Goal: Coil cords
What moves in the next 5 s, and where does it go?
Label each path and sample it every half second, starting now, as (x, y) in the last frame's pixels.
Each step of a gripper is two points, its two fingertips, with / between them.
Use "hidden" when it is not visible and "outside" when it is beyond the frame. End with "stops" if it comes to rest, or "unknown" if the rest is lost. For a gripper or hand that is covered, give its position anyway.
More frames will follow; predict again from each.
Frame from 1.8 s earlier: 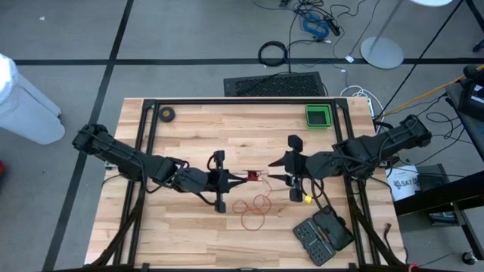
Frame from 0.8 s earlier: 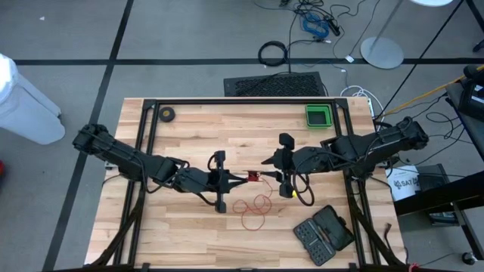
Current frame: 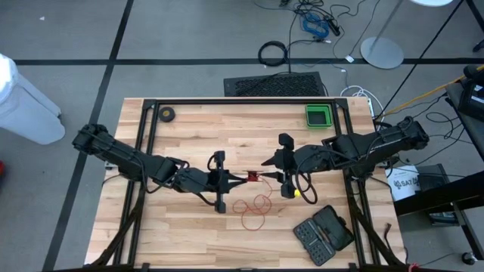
red wire spool: (253, 176) (253, 176) (253, 176) (253, 176) (253, 175) (253, 174) (256, 164) (262, 147) (265, 145) stops
robot's left gripper: (247, 180)/(247, 180) (246, 180)/(246, 180) (246, 180)/(246, 180) (247, 180)/(247, 180) (247, 180)/(247, 180) (247, 180)/(247, 180) (243, 169)/(245, 180) (233, 165)/(239, 175) (248, 165)/(252, 175) (257, 177)/(260, 186) (259, 181)/(262, 191)
robot's right gripper: (261, 174)/(262, 166) (261, 174)/(262, 166) (259, 172)/(260, 164) (258, 169)/(258, 165) (256, 171)/(256, 167) (255, 169)/(255, 168) (258, 162)/(258, 162) (269, 137)/(269, 137) (273, 144)/(273, 144) stops

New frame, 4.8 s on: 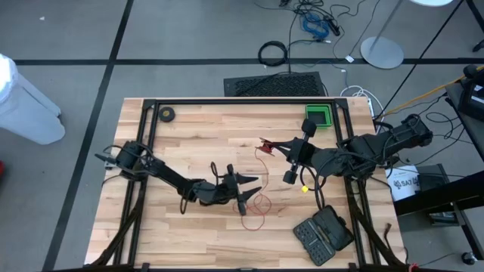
red wire spool: (266, 147) (265, 149) (264, 150) (264, 150) (264, 150) (264, 151) (259, 151) (249, 148) (240, 145) (242, 148) (245, 151)
robot's left gripper: (258, 179)/(261, 188) (263, 182)/(265, 192) (262, 181)/(265, 190) (264, 180)/(267, 189) (266, 175)/(269, 184) (267, 176)/(269, 181) (268, 177)/(268, 178) (268, 164)/(268, 165) (268, 159)/(268, 159) (266, 160)/(266, 160) (264, 172)/(264, 172)
robot's right gripper: (273, 144)/(273, 144) (271, 146)/(271, 146) (270, 147)/(270, 147) (270, 147)/(270, 147) (270, 147)/(270, 147) (270, 147)/(270, 147) (269, 149)/(269, 149) (259, 148)/(259, 148) (247, 142)/(247, 142) (249, 145)/(249, 145) (251, 146)/(251, 146)

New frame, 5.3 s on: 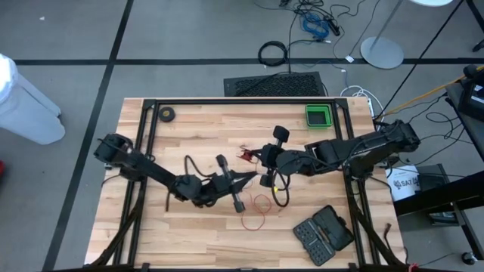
red wire spool: (247, 156) (251, 163) (252, 165) (247, 161) (243, 157) (242, 157) (243, 159) (250, 164) (256, 162) (261, 161) (267, 160)
robot's left gripper: (258, 173)/(258, 173) (239, 165)/(239, 165) (236, 166)/(236, 166) (248, 170)/(248, 170) (252, 166)/(253, 166) (253, 167)/(253, 168) (250, 168)/(251, 169) (239, 170)/(240, 172) (234, 179)/(235, 181) (243, 177)/(247, 189) (254, 187)/(257, 199)
robot's right gripper: (252, 152)/(252, 152) (255, 155)/(255, 155) (261, 166)/(261, 166) (257, 160)/(257, 160) (249, 153)/(249, 153) (246, 147)/(246, 147) (248, 153)/(248, 153) (254, 162)/(254, 162) (257, 163)/(257, 163) (271, 152)/(271, 152) (279, 156)/(279, 156)

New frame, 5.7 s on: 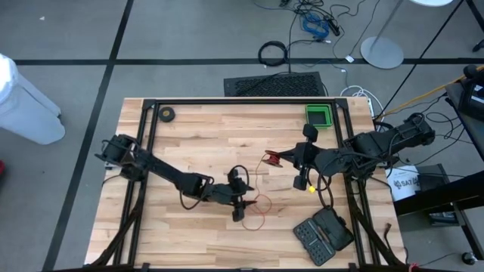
red wire spool: (274, 159) (274, 159) (274, 159) (274, 159) (274, 159) (271, 157) (265, 153) (259, 150) (254, 145) (249, 139) (244, 134)
thin red cord: (255, 200) (255, 200) (255, 200) (255, 200) (255, 200) (255, 199) (255, 196) (255, 192) stops
robot's left gripper: (254, 190)/(256, 202) (258, 189)/(260, 201) (259, 190)/(260, 198) (259, 191)/(260, 198) (259, 193)/(259, 196) (259, 192)/(259, 192) (256, 177)/(256, 177) (258, 163)/(258, 163) (263, 152)/(263, 152) (265, 154)/(265, 154) (267, 159)/(267, 159)
robot's right gripper: (279, 155)/(279, 155) (279, 154)/(279, 154) (279, 154)/(279, 154) (279, 154)/(279, 154) (279, 155)/(279, 155) (279, 155)/(279, 155) (275, 153)/(275, 153) (267, 147)/(267, 147) (260, 144)/(260, 144) (254, 138)/(254, 138) (251, 131)/(251, 131)

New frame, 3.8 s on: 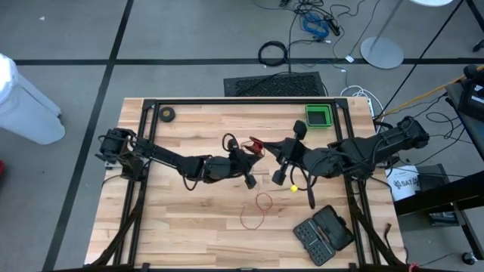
red wire spool: (256, 147) (251, 142) (246, 136) (243, 135) (241, 138) (240, 139) (241, 139) (241, 145) (245, 144) (250, 140) (256, 139)
robot's left gripper: (262, 156)/(262, 156) (265, 155)/(265, 155) (266, 156)/(266, 156) (268, 164)/(268, 164) (268, 165)/(268, 165) (268, 171)/(268, 171) (268, 169)/(268, 169) (272, 169)/(272, 169) (275, 174)/(275, 174) (275, 183)/(275, 183) (271, 200)/(271, 200)
robot's right gripper: (263, 144)/(263, 144) (256, 141)/(256, 141) (251, 133)/(251, 133) (250, 130)/(250, 130) (247, 135)/(247, 135) (247, 135)/(247, 135) (247, 136)/(247, 136) (247, 141)/(247, 141) (249, 143)/(249, 143) (256, 136)/(256, 136) (262, 134)/(262, 134)

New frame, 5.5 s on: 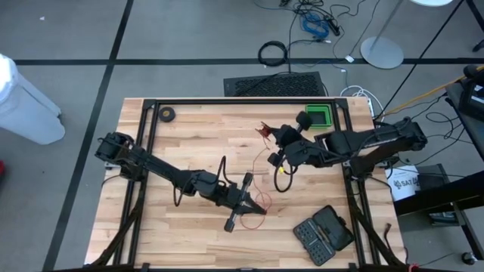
red wire spool: (265, 131) (265, 139) (262, 147) (259, 155) (257, 160) (254, 165) (252, 170) (255, 176) (257, 182) (256, 172) (256, 161)
thin red cord: (257, 193) (252, 185) (251, 178) (250, 171) (250, 182) (249, 193) (249, 204) (253, 214) (258, 223) (256, 218) (256, 216)
robot's left gripper: (266, 213)/(266, 213) (259, 189)/(259, 189) (253, 172)/(253, 172) (253, 163)/(253, 163) (266, 185)/(266, 185) (256, 196)/(256, 196) (251, 180)/(251, 180) (251, 176)/(250, 177) (244, 192)/(239, 204) (243, 176)/(246, 188) (240, 172)/(246, 182)
robot's right gripper: (271, 130)/(271, 130) (271, 136)/(271, 136) (267, 144)/(267, 144) (265, 150)/(265, 150) (256, 147)/(256, 147) (257, 159)/(257, 159) (255, 168)/(255, 168) (256, 176)/(256, 176) (260, 176)/(260, 176) (255, 168)/(255, 168) (260, 157)/(260, 157)

